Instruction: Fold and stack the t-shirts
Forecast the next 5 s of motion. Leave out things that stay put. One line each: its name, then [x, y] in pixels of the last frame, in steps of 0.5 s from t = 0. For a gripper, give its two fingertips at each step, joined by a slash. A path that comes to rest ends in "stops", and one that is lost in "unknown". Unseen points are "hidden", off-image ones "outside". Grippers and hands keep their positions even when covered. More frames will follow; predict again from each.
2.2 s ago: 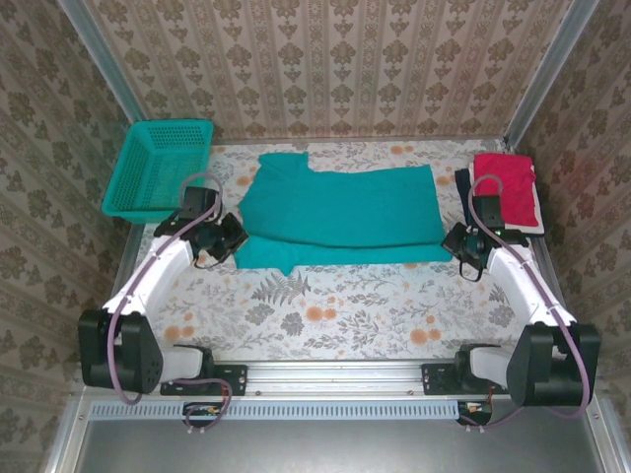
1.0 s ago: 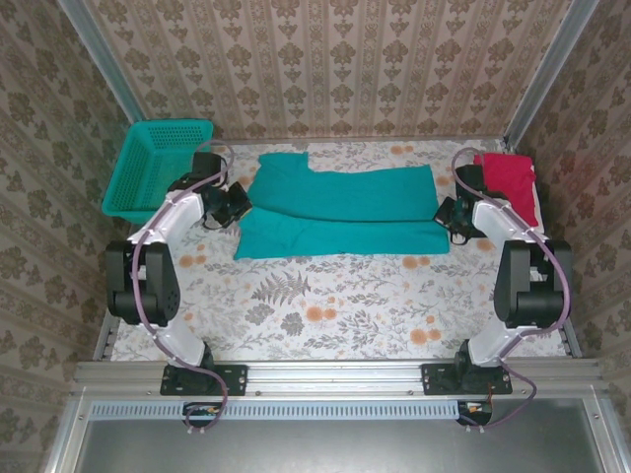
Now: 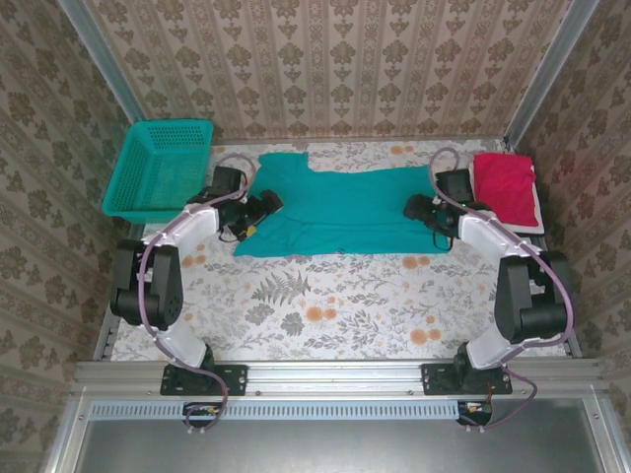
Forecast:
teal t-shirt: [338, 209] [340, 220] [340, 249] stops
robot's left gripper: [255, 228]/[278, 208] [251, 256]/[272, 235] [238, 277]/[265, 258] [237, 195]/[262, 200] [251, 201]/[262, 204] [257, 204]/[262, 206] [263, 207]/[263, 207] [253, 201]/[262, 202] [258, 194]/[268, 197] [260, 195]/[269, 198] [257, 202]/[269, 205]
robot's right gripper: [411, 210]/[436, 221] [400, 241]/[423, 250] [414, 276]/[438, 288] [403, 237]/[427, 247] [403, 238]/[427, 247] [403, 238]/[428, 248] [419, 220]/[441, 231] [425, 201]/[439, 207] [429, 199]/[438, 203] [434, 202]/[434, 202] [433, 202]/[434, 202]

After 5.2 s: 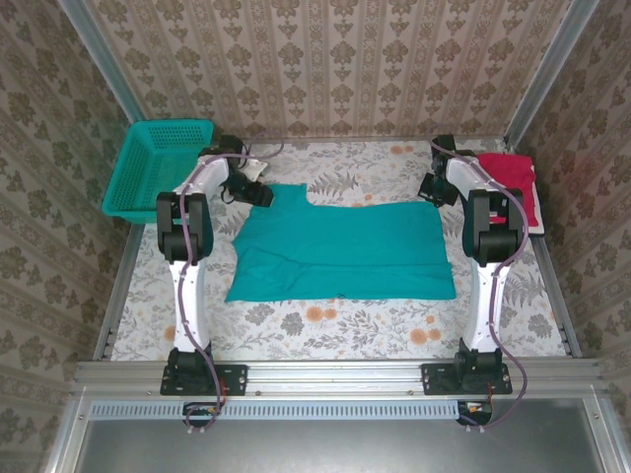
teal t-shirt: [340, 249] [340, 249] [339, 249] [337, 247] [336, 244] [337, 253] [337, 263] stops
robot's left gripper: [257, 202]/[269, 205] [251, 200]/[263, 202] [261, 204]/[264, 204] [263, 199]/[263, 200] [257, 188]/[257, 188] [249, 206]/[249, 206] [244, 237]/[244, 237] [242, 252]/[242, 252] [242, 261]/[245, 262] [238, 244]/[269, 245] [260, 252]/[289, 248]
robot's right gripper: [433, 202]/[433, 202] [433, 202]/[433, 202] [433, 202]/[433, 202] [432, 203]/[432, 203] [437, 197]/[438, 197] [445, 215]/[445, 215] [447, 242]/[447, 242] [446, 259]/[446, 259] [443, 259]/[446, 261] [412, 248]/[438, 257] [381, 267]/[403, 273]

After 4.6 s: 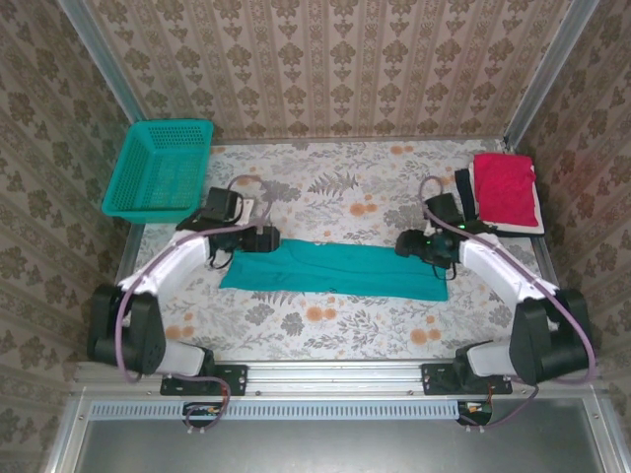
teal t-shirt: [335, 268] [335, 265] [331, 258] [327, 250] [324, 245] [333, 242] [351, 237] [367, 233] stops
robot's left gripper: [243, 240]/[274, 241] [261, 250]/[290, 246] [284, 193]/[310, 190] [289, 179]/[314, 176] [256, 184]/[288, 183] [250, 245]/[283, 249] [266, 238]/[296, 243] [284, 228]/[311, 244] [285, 238]/[299, 273] [282, 253]/[292, 291] [282, 254]/[292, 292]
robot's right gripper: [402, 249]/[428, 257] [381, 267]/[403, 273] [363, 279]/[385, 283] [330, 279]/[353, 279] [317, 198]/[335, 200] [289, 195]/[302, 199] [349, 180]/[361, 188] [372, 182]/[395, 190] [362, 260]/[381, 236] [363, 324]/[366, 295] [364, 316]/[364, 305]

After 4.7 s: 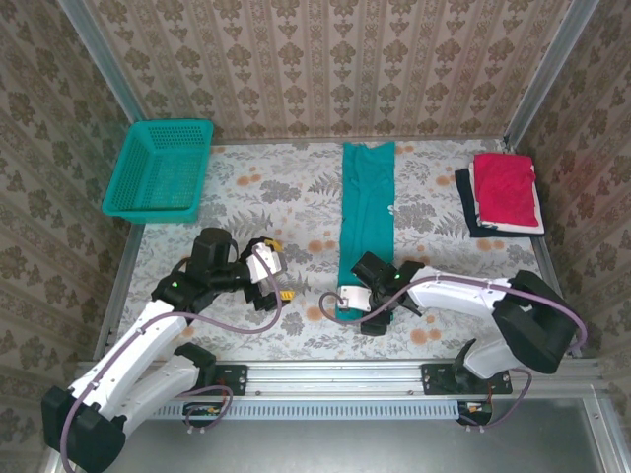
teal t-shirt: [367, 233] [367, 233] [367, 223] [368, 213] [368, 209] [368, 208] [368, 207] [368, 207] [368, 207] [369, 209] [368, 237]
robot's left gripper: [282, 253]/[292, 291] [282, 254]/[292, 292] [285, 252]/[297, 288] [286, 250]/[299, 285] [288, 249]/[300, 284] [288, 250]/[301, 285] [288, 250]/[301, 284] [289, 247]/[302, 282] [288, 249]/[301, 283] [284, 248]/[300, 280] [276, 225]/[304, 226]
robot's right gripper: [365, 327]/[366, 302] [363, 309]/[363, 308] [368, 285]/[368, 283] [378, 235]/[378, 234] [365, 218]/[365, 217] [371, 215]/[371, 214] [370, 221]/[375, 201] [366, 245]/[369, 221] [363, 269]/[365, 252] [363, 254]/[364, 253] [367, 287]/[367, 287]

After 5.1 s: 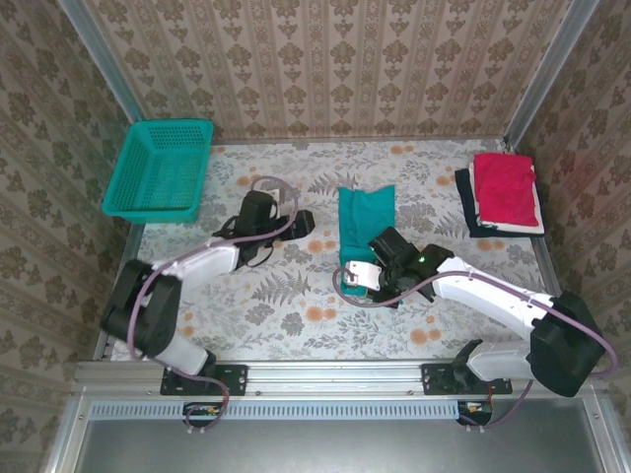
teal t-shirt: [368, 244] [370, 249] [372, 253] [371, 259] [369, 257] [367, 252] [365, 247] stops
robot's left gripper: [284, 224]/[310, 220] [328, 220]/[341, 212] [347, 218]/[348, 218] [342, 240]/[343, 239] [340, 242]/[341, 242] [341, 242]/[341, 242] [341, 243]/[341, 242] [340, 242]/[340, 242] [321, 247]/[329, 241] [326, 224]/[347, 216] [331, 236]/[339, 234]
robot's right gripper: [368, 291]/[368, 291] [373, 299]/[373, 299] [375, 299]/[375, 299] [376, 305]/[376, 305] [372, 260]/[372, 260] [366, 231]/[366, 231] [362, 221]/[362, 221] [356, 224]/[359, 201] [365, 206]/[388, 179] [384, 216]/[413, 216] [382, 230]/[405, 235]

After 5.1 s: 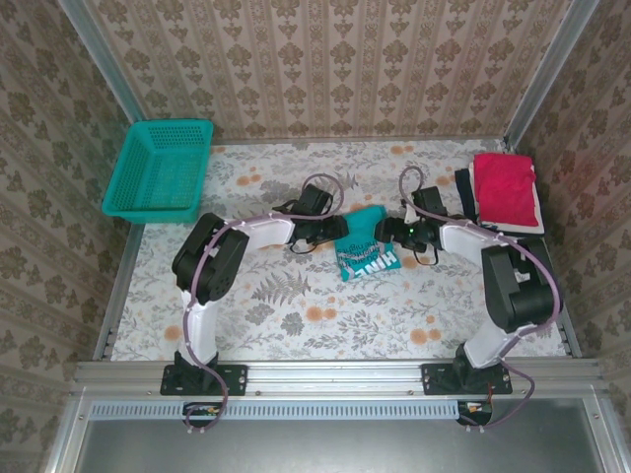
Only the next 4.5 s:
teal t-shirt: [365, 242] [366, 243] [367, 243] [368, 242] [412, 219] [460, 193] [490, 182] [497, 178] [501, 183] [502, 184]
robot's left gripper: [329, 236]/[344, 232] [339, 239]/[347, 236] [341, 240]/[349, 237] [319, 237]/[346, 229] [307, 224]/[337, 231] [316, 218]/[343, 233] stops
robot's right gripper: [378, 234]/[401, 240] [373, 234]/[392, 241] [360, 240]/[374, 244] [371, 239]/[372, 239] [415, 211]/[417, 211] [465, 181]/[466, 180] [496, 169]/[497, 168] [502, 165]/[503, 164] [508, 179]/[509, 178] [505, 172]/[543, 166]

